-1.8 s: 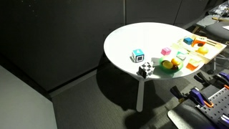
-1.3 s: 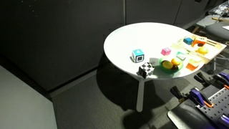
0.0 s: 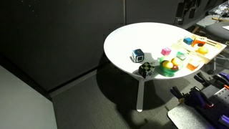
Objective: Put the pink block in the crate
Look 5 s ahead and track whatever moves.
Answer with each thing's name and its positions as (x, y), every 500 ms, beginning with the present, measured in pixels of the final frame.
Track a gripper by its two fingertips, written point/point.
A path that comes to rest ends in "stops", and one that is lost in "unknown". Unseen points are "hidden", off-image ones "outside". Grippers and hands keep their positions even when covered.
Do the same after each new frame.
gripper: (192, 19)/(181, 25) (188, 20)/(177, 26) (184, 20)/(174, 24) (182, 22)/(172, 26) (181, 26)/(171, 30) (181, 26)/(170, 30) (180, 29)/(170, 33) (177, 35)/(168, 39) (172, 41)/(164, 45) (169, 44)/(161, 47) (170, 45)/(162, 48)

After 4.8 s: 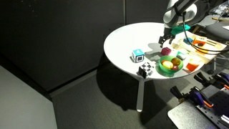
pink block: (166, 51) (166, 51) (166, 51) (168, 50) (172, 45) (177, 41) (181, 38) (183, 36) (182, 39) (182, 41) (182, 42)
gripper: (169, 44)/(161, 47) (170, 46)/(162, 49) (170, 49)/(162, 52) (168, 50)/(163, 52) (171, 46)/(166, 47) (179, 40)/(174, 42) (183, 38)/(177, 39) (185, 36)/(180, 37) (185, 39)/(179, 39) (186, 40)/(177, 41) (185, 39)/(176, 40)

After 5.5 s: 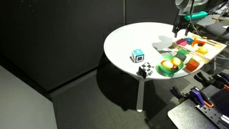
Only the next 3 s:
gripper: (186, 36)/(176, 38) (188, 35)/(179, 38) (190, 38)/(180, 42) (191, 41)/(181, 45) (189, 42)/(180, 47) (188, 42)/(177, 46) (186, 39)/(174, 42)

